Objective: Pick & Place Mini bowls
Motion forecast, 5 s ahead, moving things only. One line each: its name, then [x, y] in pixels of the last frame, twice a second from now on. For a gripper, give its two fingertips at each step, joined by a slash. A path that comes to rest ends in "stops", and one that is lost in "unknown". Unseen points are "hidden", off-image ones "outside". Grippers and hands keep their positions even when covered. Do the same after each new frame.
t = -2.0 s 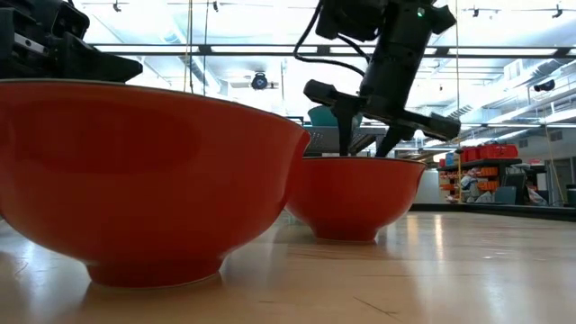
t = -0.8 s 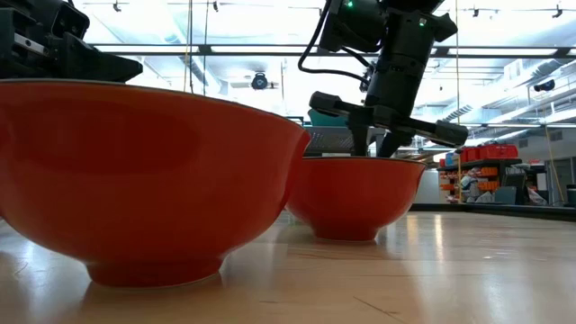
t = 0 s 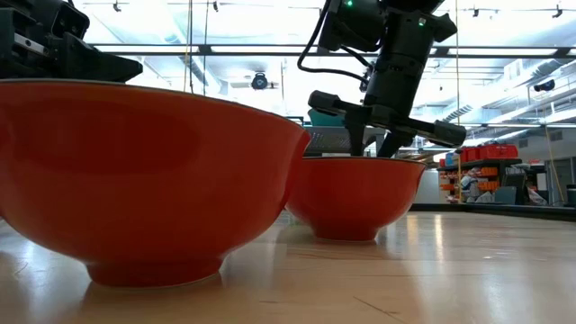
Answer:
teal bowl: hidden hidden hidden hidden [308, 176] [296, 104] [289, 39] [303, 2] [321, 9] [336, 40] [332, 73]
robot's right gripper: [353, 182]/[365, 186] [352, 184]/[366, 189] [357, 185]/[359, 186] [357, 185]/[357, 186] [341, 159]/[341, 159] [317, 99]/[317, 99] [322, 49]/[322, 49] [326, 5]/[326, 5] [344, 13]/[344, 13] [359, 41]/[359, 41] [357, 70]/[357, 70]

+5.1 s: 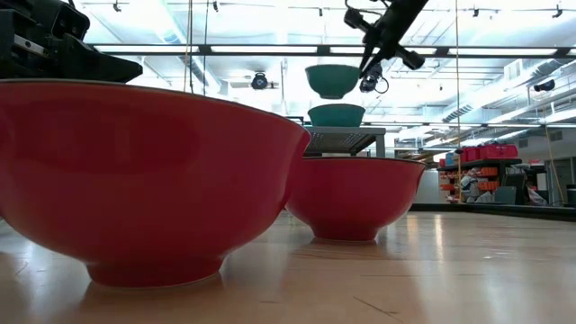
teal bowl: [332, 81] [336, 97] [339, 104] [339, 104] [338, 107] stops
robot's right gripper: [357, 76]/[357, 76] [361, 91]/[361, 91] [363, 97]/[363, 97] [364, 99]/[364, 99] [361, 102]/[361, 102] [357, 102]/[361, 104] [354, 99]/[364, 104] [351, 74]/[361, 81] [344, 65]/[352, 71] [335, 47]/[338, 50] [350, 27]/[350, 27]

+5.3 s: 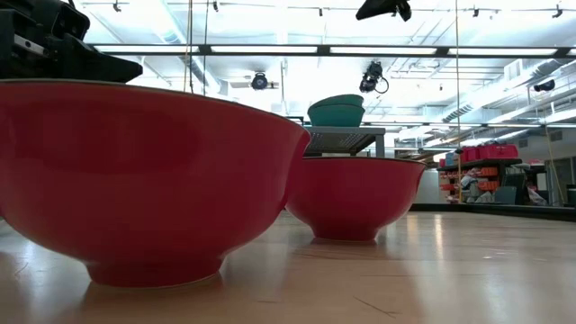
robot's right gripper: [356, 19]/[356, 19] [353, 36]/[353, 36] [355, 67]/[355, 67] [352, 88]/[352, 88] [357, 94]/[357, 94] [355, 102]/[355, 102] [354, 100]/[354, 100] [357, 104]/[357, 104] [352, 70]/[352, 70] [346, 37]/[346, 37] [347, 22]/[347, 22]

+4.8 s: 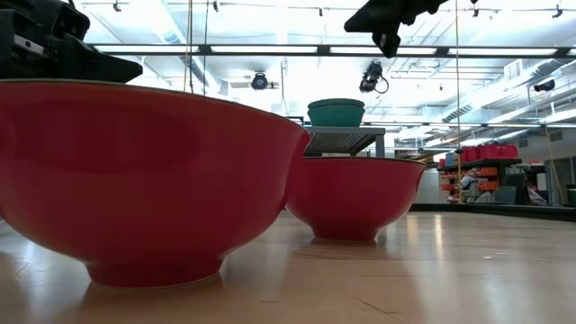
robot's right gripper: [346, 28]/[346, 28] [349, 13]/[349, 13] [353, 3]/[353, 3] outside outside outside outside outside outside outside [347, 5]/[347, 5]

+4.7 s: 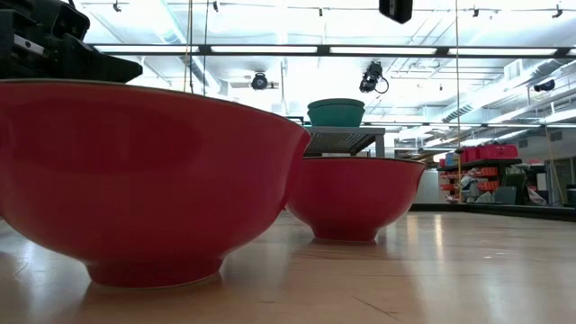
red bowl: [349, 196] [349, 196] [349, 196] [349, 196] [349, 196] [349, 196] [349, 196] [349, 196] [350, 196] [359, 196] [333, 172]
robot's right gripper: outside [351, 22]/[351, 22] [353, 71]/[353, 71] [356, 105]/[358, 111] [368, 128]/[371, 145] [359, 148]/[359, 162] [363, 171]/[362, 180] [361, 177]/[362, 187] [363, 179]/[364, 185] [362, 178]/[362, 179] [343, 160]/[343, 161]

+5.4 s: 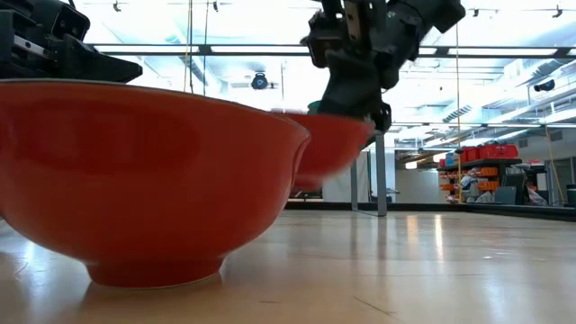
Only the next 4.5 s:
red bowl: [305, 148] [239, 34] [239, 2] [260, 1] [272, 2] [270, 23] [264, 59] [264, 75] [265, 92] [265, 109]
robot's right gripper: [313, 129]/[313, 129] [268, 47]/[268, 47] [262, 11]/[262, 11] [280, 6]/[280, 6] [293, 9]/[293, 9] [285, 17]/[285, 17] [284, 61]/[284, 61] [284, 85]/[284, 85] [284, 101]/[284, 101] [286, 105]/[286, 105]

